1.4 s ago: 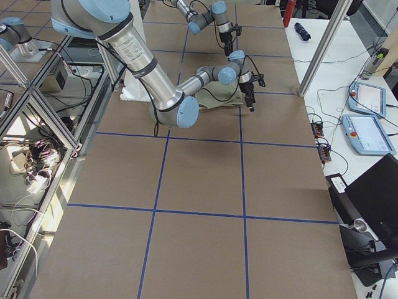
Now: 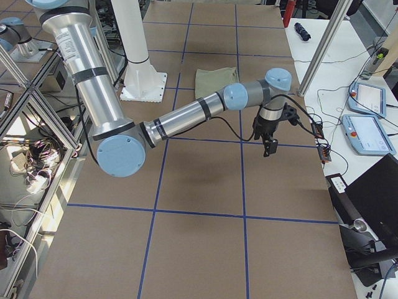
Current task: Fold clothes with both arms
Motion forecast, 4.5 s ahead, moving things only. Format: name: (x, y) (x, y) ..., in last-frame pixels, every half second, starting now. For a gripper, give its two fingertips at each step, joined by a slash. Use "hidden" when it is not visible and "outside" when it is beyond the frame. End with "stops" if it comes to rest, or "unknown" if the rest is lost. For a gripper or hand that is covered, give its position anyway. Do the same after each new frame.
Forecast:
robot's right gripper: (256, 140)/(265, 156) (220, 193)/(223, 216) (211, 197)/(211, 220) (210, 190)/(211, 212) (208, 191)/(209, 212) stops

